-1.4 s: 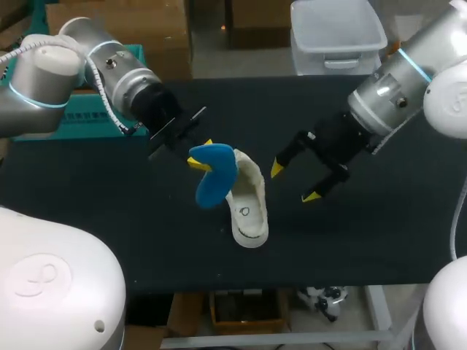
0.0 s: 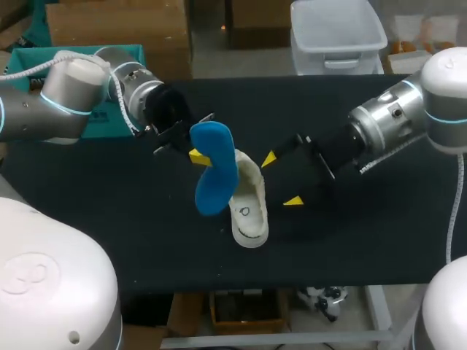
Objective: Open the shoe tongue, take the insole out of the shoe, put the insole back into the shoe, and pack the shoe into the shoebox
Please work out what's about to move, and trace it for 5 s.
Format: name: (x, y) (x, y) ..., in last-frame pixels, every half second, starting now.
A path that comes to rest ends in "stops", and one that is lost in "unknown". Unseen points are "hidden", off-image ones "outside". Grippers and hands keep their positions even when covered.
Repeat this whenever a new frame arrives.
blue and white insole: (216, 168) (229, 181) (242, 193) (251, 201) (252, 203) (250, 204) (249, 204) (248, 204) (250, 206) (253, 209) (254, 211)
robot's left gripper: (211, 153) (213, 157) (210, 157) (262, 200) (256, 196) (251, 198) (250, 199) (248, 199) (248, 197) (232, 195) (211, 169)
robot's right gripper: (279, 185) (277, 189) (274, 193) (269, 196) (269, 199) (266, 200) (265, 202) (266, 202) (265, 203) (266, 202) (266, 206)

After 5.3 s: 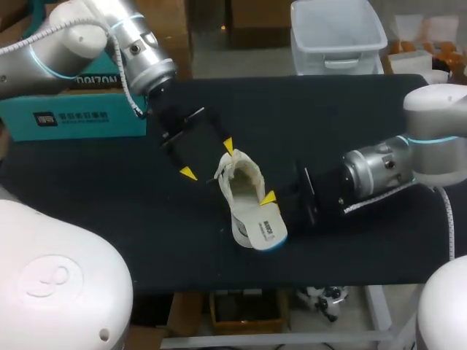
robot's left gripper: (212, 161) (218, 150) (221, 146) (212, 166) (205, 185) (204, 188) (211, 205) (215, 205) (227, 207) (232, 205) (234, 202)

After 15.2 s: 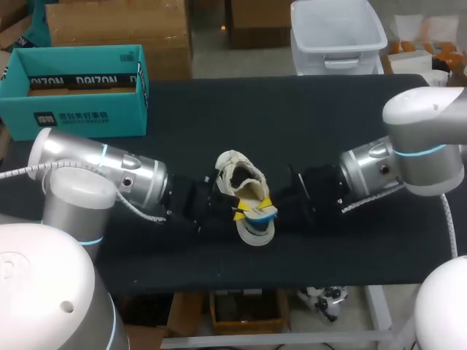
robot's left gripper: (245, 210) (242, 208) (244, 209) (249, 212) (247, 209) (247, 208) (250, 210) (242, 207) (219, 196) (204, 188) (196, 186)

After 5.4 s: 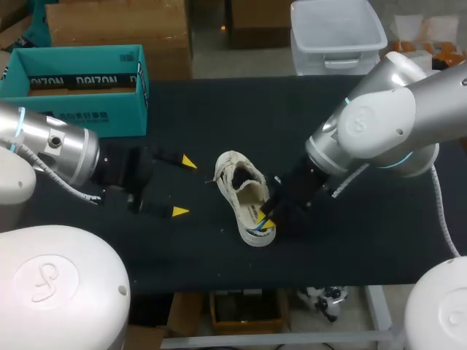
robot's left gripper: (186, 186) (179, 188) (176, 187) (169, 186) (161, 189) (164, 192) (175, 192) (178, 192) (189, 192) (200, 192) (209, 189)
robot's right gripper: (265, 224) (261, 223) (262, 220) (265, 214) (267, 222) (257, 219) (281, 211) (285, 203) (298, 193) (303, 191) (300, 189)

